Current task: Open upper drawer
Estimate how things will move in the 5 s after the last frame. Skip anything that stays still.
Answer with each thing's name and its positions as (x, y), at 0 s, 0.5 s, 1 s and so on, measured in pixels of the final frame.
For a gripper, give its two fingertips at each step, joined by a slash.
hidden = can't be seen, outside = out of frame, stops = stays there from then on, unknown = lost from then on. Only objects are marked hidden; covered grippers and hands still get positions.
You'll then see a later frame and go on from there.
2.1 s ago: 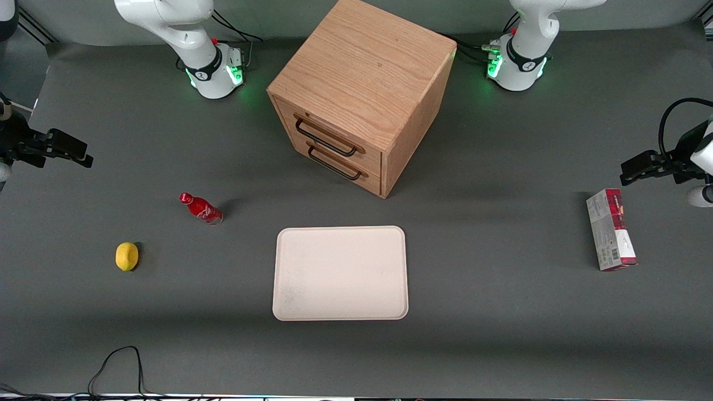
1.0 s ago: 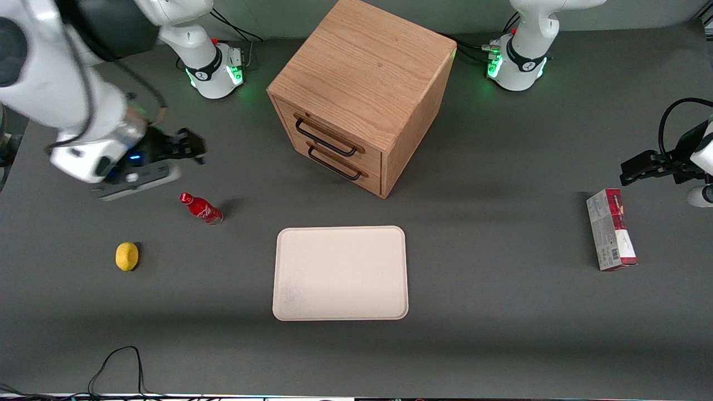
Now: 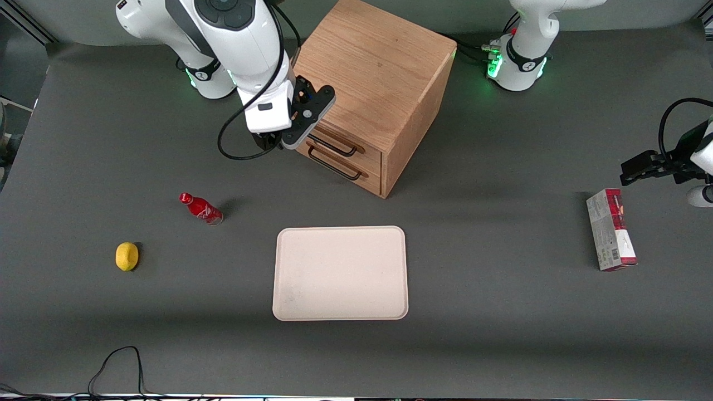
gripper: (280, 143)/(308, 113) (291, 142)/(315, 109) (294, 145)/(315, 110) (302, 163)/(322, 130) (308, 164)/(327, 132) (307, 164)/(324, 133) (306, 164)/(323, 133) (309, 168)/(326, 138) (309, 170)/(326, 140) (308, 172)/(325, 142) (302, 183)/(320, 154)

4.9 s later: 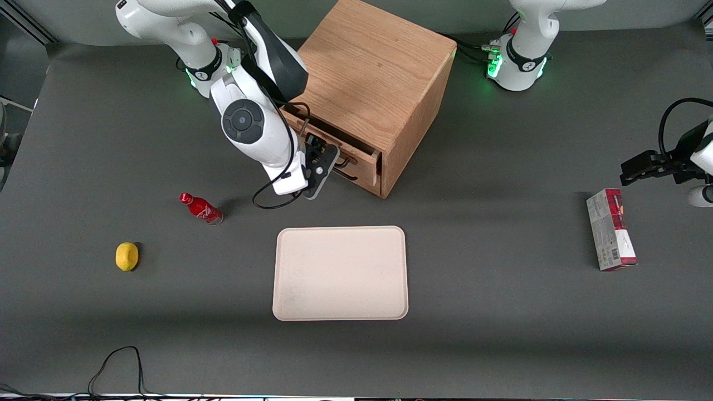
upper wooden drawer: (348, 100) (342, 110) (336, 119) (329, 130) (325, 137) (318, 146) (310, 158) (304, 169) (301, 174) stops
gripper: (303, 182)/(321, 153) (294, 190)/(313, 162) (283, 199)/(303, 170) (271, 211)/(292, 182) (276, 220)/(297, 191) (263, 232)/(286, 203) (249, 241)/(273, 213) (235, 252)/(261, 224) (231, 253)/(256, 226) (216, 254)/(245, 225) (144, 238)/(184, 214)

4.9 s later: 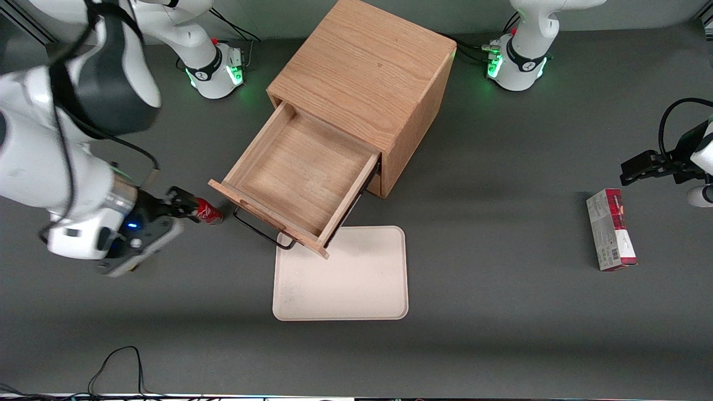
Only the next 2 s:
gripper: (155, 242)/(194, 217) (83, 202)/(128, 194) (42, 178)/(85, 178) (44, 170)/(88, 169) (46, 163)/(90, 163)

